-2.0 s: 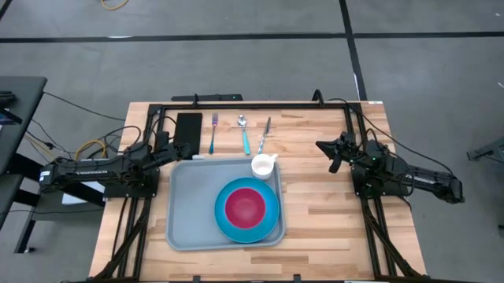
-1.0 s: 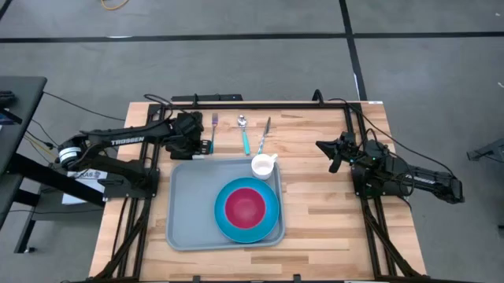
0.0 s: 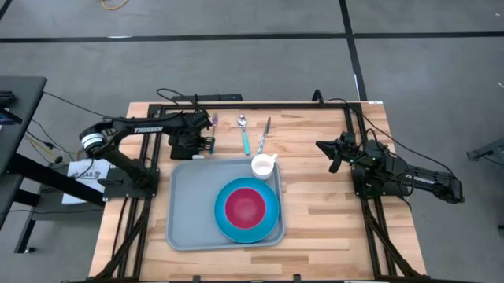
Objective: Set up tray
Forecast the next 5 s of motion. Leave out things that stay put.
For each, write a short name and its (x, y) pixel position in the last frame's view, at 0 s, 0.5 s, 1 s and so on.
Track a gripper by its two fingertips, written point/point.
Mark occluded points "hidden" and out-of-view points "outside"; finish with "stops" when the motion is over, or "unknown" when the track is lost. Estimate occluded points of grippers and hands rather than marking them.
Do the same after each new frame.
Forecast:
black napkin: (187, 136) (187, 136) (186, 137) (185, 139) (185, 153) (186, 175) (189, 195) (191, 201) stops
robot's left gripper: (195, 147)/(202, 148) (191, 152)/(197, 154) (191, 153)/(192, 153) (188, 144)/(188, 144) (190, 165)/(190, 165) (193, 191)/(193, 191) (193, 210)/(193, 210) (196, 210)/(199, 211) (194, 208)/(199, 210) (205, 180)/(211, 181) (206, 140)/(211, 139)

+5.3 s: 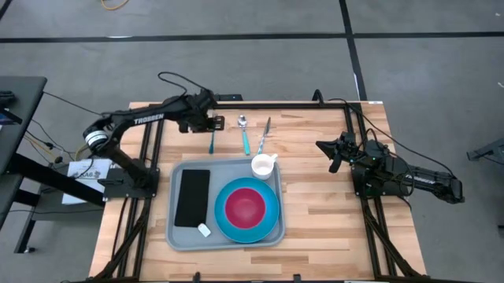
iridescent fork: (213, 133) (213, 133) (213, 133) (213, 133) (213, 133) (213, 132) (213, 126) (214, 120) (210, 139) (201, 159) (191, 179)
robot's left gripper: (209, 131)/(215, 131) (209, 125)/(214, 125) (212, 129)/(216, 129) (210, 129)/(215, 129) (211, 136)/(216, 137) (211, 137)/(213, 137) (212, 136)/(213, 136) (215, 122)/(216, 122) (213, 135)/(213, 135) (198, 174)/(198, 174) (187, 194)/(187, 194)

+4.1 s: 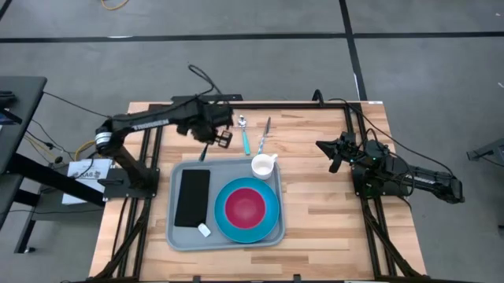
iridescent fork: (209, 142) (199, 163) (189, 183) (183, 196) stops
robot's left gripper: (209, 140)/(209, 140) (197, 181)/(197, 181) (187, 196)/(187, 196) (184, 198)/(184, 198) (182, 200)/(184, 200) (187, 198)/(189, 198) (225, 134)/(227, 134) (241, 129)/(243, 128) (245, 117)/(249, 117) (248, 118)/(254, 117) (235, 124)/(242, 123)

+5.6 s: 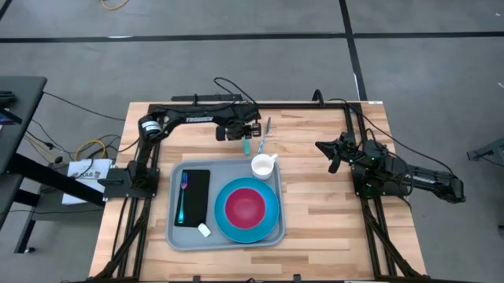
spoon with teal handle: (244, 134) (244, 134) (244, 134) (243, 134) (242, 134) (241, 134) (237, 131) (224, 144) (207, 173) (197, 188) (191, 193)
robot's left gripper: (241, 139)/(247, 138) (245, 139)/(252, 139) (244, 137)/(250, 136) (239, 135)/(245, 135) (240, 142)/(246, 142) (240, 142)/(243, 142) (236, 140)/(238, 141) (220, 143)/(222, 143) (201, 183)/(203, 183) (188, 201)/(190, 201) (189, 201)/(191, 201)

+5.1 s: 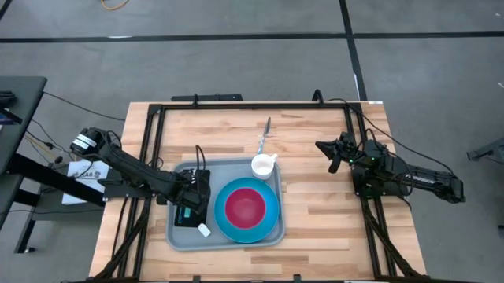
robot's left gripper: (189, 201)/(191, 202) (188, 202)/(191, 202) (188, 206)/(190, 206) (187, 207)/(191, 208) (188, 206)/(191, 206) (185, 207)/(193, 208) (190, 189)/(199, 190) (247, 124)/(254, 124) (259, 124)/(266, 126) (261, 130)/(268, 133) (263, 136)/(270, 139)

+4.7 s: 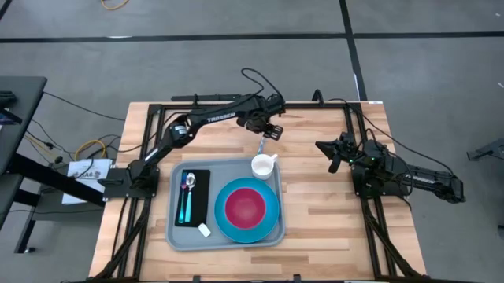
knife with patterned handle: (265, 137) (265, 137) (265, 137) (265, 137) (265, 136) (262, 133) (254, 126) (231, 133) (214, 151) (205, 186) (200, 193)
robot's left gripper: (260, 132)/(267, 135) (262, 138)/(269, 142) (261, 141)/(268, 144) (258, 145)/(265, 148) (261, 146)/(262, 146) (259, 139)/(260, 140) (251, 135)/(251, 135) (234, 125)/(235, 125) (210, 170)/(211, 170) (201, 203)/(202, 203) (199, 207)/(199, 207)

